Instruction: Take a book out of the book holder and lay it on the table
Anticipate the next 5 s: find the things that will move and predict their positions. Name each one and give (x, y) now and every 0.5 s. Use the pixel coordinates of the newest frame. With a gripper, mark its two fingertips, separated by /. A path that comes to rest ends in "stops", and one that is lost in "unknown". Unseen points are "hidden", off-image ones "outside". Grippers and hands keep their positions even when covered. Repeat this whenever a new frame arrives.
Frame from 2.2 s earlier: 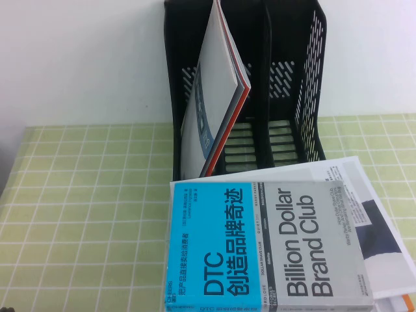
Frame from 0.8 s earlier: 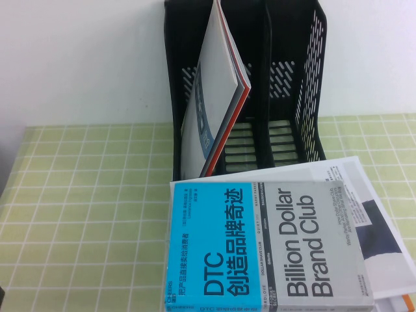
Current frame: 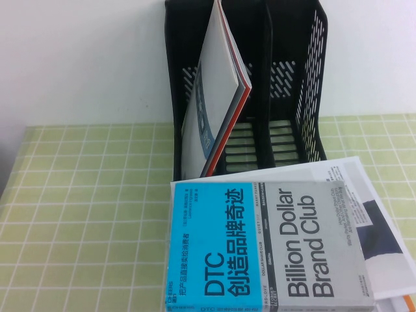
robot's left gripper: outside outside outside (5, 196)/(5, 196) (110, 113)/(110, 113) (159, 95)/(159, 95) (166, 90)/(166, 90) (167, 92)/(167, 92) (193, 109)/(193, 109) (201, 99)/(201, 99) (201, 99)/(201, 99)
robot's right gripper: outside outside outside (393, 156)/(393, 156) (285, 147)/(288, 147) (240, 107)/(258, 105) (240, 119)/(258, 117) (259, 95)/(277, 94) (242, 113)/(259, 109) (243, 117)/(260, 115) (236, 82)/(253, 82)

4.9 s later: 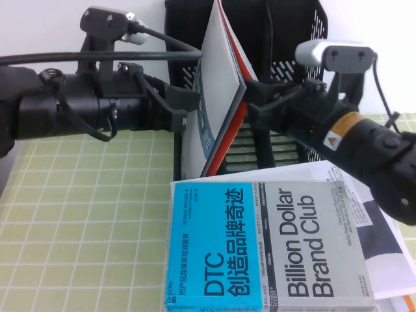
red and white brochure: (223, 93) (224, 91) (226, 88) (245, 75) (271, 62) (293, 48) (314, 32) hidden hidden (284, 168) (268, 208)
white booklet with blue stripe: (210, 96) (206, 96) (203, 96) (207, 96) (214, 96) (219, 96) (223, 96) (214, 96) stops
robot's left gripper: (201, 99)/(201, 99) (201, 101)/(201, 101) (201, 101)/(201, 101) (197, 97)/(197, 97) (166, 63)/(166, 63) (87, 58)/(87, 58) outside outside outside (0, 112)/(0, 112) (3, 124)/(3, 124)
robot's right gripper: (242, 84)/(259, 83) (214, 84)/(229, 83) (210, 101)/(219, 101) (228, 56)/(229, 56) outside outside outside outside (382, 28)/(383, 26) (288, 147)/(288, 146) (229, 232)/(228, 231)

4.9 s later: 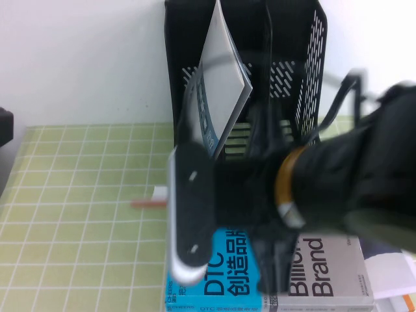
red and white brochure: (266, 205) (272, 221) (278, 231) (280, 233) (280, 234) (280, 235) (280, 235) (280, 235) (282, 229) (291, 225) (290, 227)
robot's left gripper: (2, 120)/(2, 120) (3, 127)/(3, 127) (2, 127)/(2, 127) (6, 135)/(6, 135) (34, 174)/(34, 174) (95, 287)/(95, 287) (89, 275)/(89, 275) (90, 277)/(90, 277) (49, 285)/(49, 285) outside outside
robot's right gripper: (228, 202)/(228, 201) (227, 270)/(227, 265) (231, 293)/(236, 242) outside (209, 311)/(209, 310) outside (258, 252)/(258, 252) (220, 284)/(220, 284) (240, 256)/(240, 256) (264, 197)/(264, 197) (331, 90)/(331, 90)

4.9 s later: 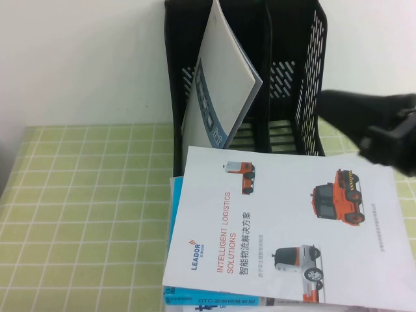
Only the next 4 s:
robot's right gripper: (317, 101)/(317, 101) (346, 82)/(346, 82) outside outside outside outside stops

